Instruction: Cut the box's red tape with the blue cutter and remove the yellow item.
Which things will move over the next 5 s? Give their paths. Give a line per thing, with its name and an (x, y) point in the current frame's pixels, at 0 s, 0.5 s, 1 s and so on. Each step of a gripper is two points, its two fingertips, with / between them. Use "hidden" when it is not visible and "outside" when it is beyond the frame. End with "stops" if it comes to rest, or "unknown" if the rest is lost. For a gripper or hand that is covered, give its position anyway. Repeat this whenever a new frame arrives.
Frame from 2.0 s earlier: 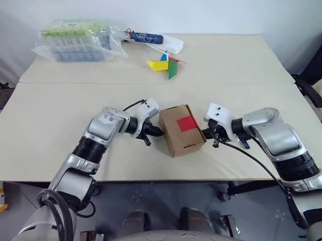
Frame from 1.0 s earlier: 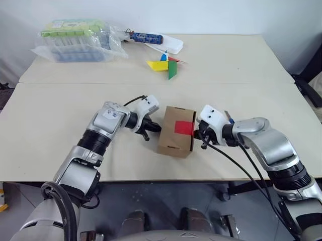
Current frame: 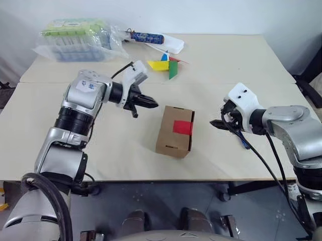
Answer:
left gripper: (158, 106)/(158, 104) (168, 118)/(168, 116) (172, 123)/(172, 121) (173, 123)/(172, 121) (173, 124)/(172, 122) (172, 125)/(171, 123) (172, 126)/(171, 124) (170, 127)/(170, 125) stops
right gripper: (210, 123)/(210, 122) (193, 121)/(194, 120) (190, 125)/(191, 124) (186, 123)/(187, 121) (190, 131)/(191, 129) (196, 141)/(197, 140) (198, 154)/(199, 152) (194, 145)/(195, 143) (185, 139)/(185, 137) (187, 142)/(187, 141) (188, 143)/(188, 141)

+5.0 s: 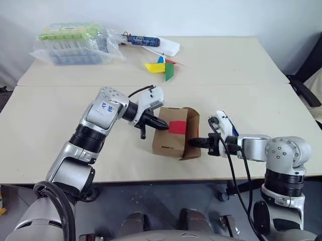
cardboard box with red tape: (177, 133) (178, 125) (174, 125) (174, 125) (174, 125) (174, 125) (174, 125) (175, 129) (177, 130) (179, 127) (181, 126)
left gripper: (169, 129)/(169, 127) (163, 126)/(163, 124) (156, 136)/(156, 134) (160, 131)/(159, 129) (169, 119)/(169, 117) (165, 125)/(165, 123) (153, 126)/(153, 124) (146, 133)/(146, 131) (145, 137)/(144, 135) (145, 139)/(145, 137) (143, 139)/(142, 137)
right gripper: (188, 143)/(188, 141) (191, 126)/(192, 125) (181, 122)/(182, 120) (181, 122)/(182, 120) (181, 122)/(182, 120) (184, 122)/(185, 120) (197, 127)/(198, 125) (199, 133)/(200, 131) (197, 135)/(198, 133) (194, 134)/(195, 132) (200, 133)/(203, 129)

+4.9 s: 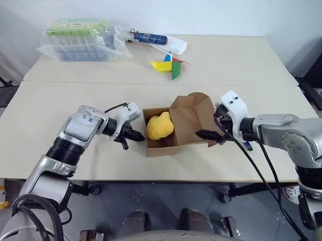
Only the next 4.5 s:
cardboard box with red tape: (181, 126) (182, 126) (182, 126) (182, 126) (182, 126) (185, 128) (174, 130) (170, 129) stops
yellow plush toy: (160, 126) (160, 126) (160, 126) (160, 126) (161, 126) (161, 128) (160, 113) (139, 56) (87, 112) (85, 112)
left gripper: (145, 140)/(144, 138) (134, 136)/(133, 134) (129, 129)/(128, 124) (150, 118)/(148, 98) (159, 137)/(164, 119) (161, 134)/(163, 126) (161, 115)/(162, 110) (140, 59)/(139, 55) (89, 119)/(91, 111) (91, 118)/(86, 112)
right gripper: (195, 134)/(196, 132) (219, 130)/(228, 118) (240, 139)/(250, 116) (250, 152)/(258, 122) (240, 146)/(252, 115) (234, 143)/(248, 111) (234, 138)/(245, 106) (233, 114)/(241, 81) (209, 99)/(211, 72) (205, 101)/(205, 74)

